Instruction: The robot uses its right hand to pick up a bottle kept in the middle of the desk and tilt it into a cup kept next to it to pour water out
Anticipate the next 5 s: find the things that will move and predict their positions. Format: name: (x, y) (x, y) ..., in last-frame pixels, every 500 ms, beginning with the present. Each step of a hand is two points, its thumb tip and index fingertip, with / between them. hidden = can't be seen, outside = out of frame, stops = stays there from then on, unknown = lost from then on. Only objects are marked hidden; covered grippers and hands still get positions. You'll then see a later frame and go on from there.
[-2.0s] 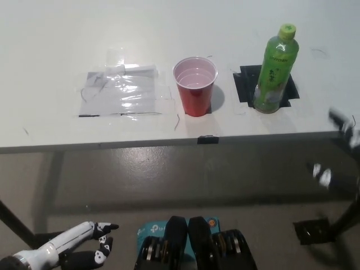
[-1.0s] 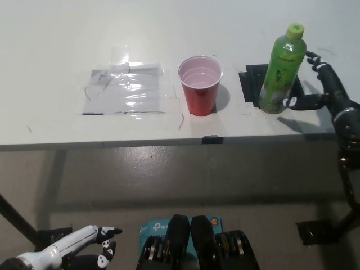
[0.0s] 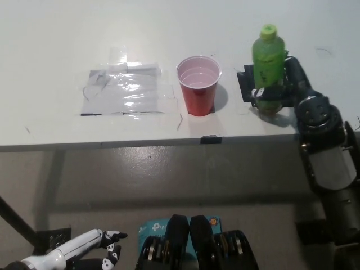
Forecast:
green tea bottle: (269, 71) (281, 72) (287, 65) (270, 59) (246, 60) (244, 59) (260, 50) (248, 40) (253, 44) (244, 28) (233, 27)
left robot hand: (119, 246)/(128, 236) (122, 247)/(131, 236) (124, 247)/(132, 237) (124, 248)/(133, 238) (124, 249)/(134, 239) (125, 250)/(134, 241) stops
right robot hand: (249, 97)/(278, 53) (260, 88)/(287, 63) (267, 77)/(293, 60) (256, 74)/(275, 53) (235, 77)/(249, 51) (242, 78)/(247, 49) (268, 70)/(263, 41) (259, 55)/(250, 31) (271, 55)/(254, 33) (264, 36)/(247, 15) (257, 30)/(236, 12)

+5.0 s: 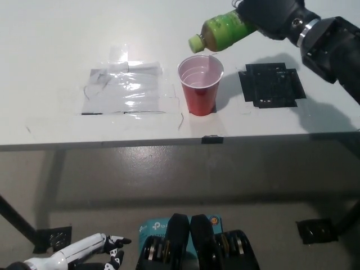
green tea bottle: (233, 27) (256, 22) (234, 15) (253, 24) (259, 59) (248, 72) (249, 79) (247, 75) (250, 76) (251, 80) (253, 83)
left robot hand: (122, 251)/(132, 241) (121, 250)/(131, 241) (121, 250)/(131, 241) (123, 257)/(132, 248) (123, 259)/(133, 249) (123, 260)/(133, 251) (123, 260)/(132, 251) (121, 256)/(130, 246) (119, 252)/(128, 243) stops
right robot hand: (257, 30)/(236, 12) (278, 23)/(258, 7) (259, 18)/(238, 2) (260, 43)/(260, 17) (247, 78)/(263, 51) (228, 80)/(256, 66) (228, 87)/(258, 73) (229, 86)/(256, 67) (229, 84)/(259, 67) (231, 87)/(262, 67) (235, 92)/(263, 62)

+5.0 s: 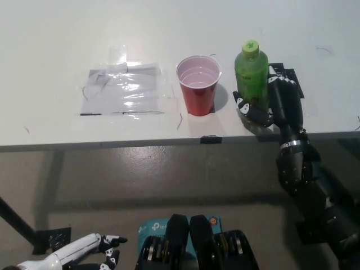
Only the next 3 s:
green tea bottle: (253, 83) (246, 78) (241, 75) (239, 74) (237, 73) (232, 78) (231, 77)
left robot hand: (118, 250)/(128, 240) (117, 251)/(127, 241) (116, 253)/(125, 243) (115, 254)/(124, 243) (114, 256)/(123, 246) stops
right robot hand: (235, 92)/(263, 62) (228, 111)/(258, 57) (229, 115)/(259, 67) (236, 122)/(264, 74) (254, 142)/(278, 86) (283, 161)/(310, 95) (305, 205)/(323, 155)

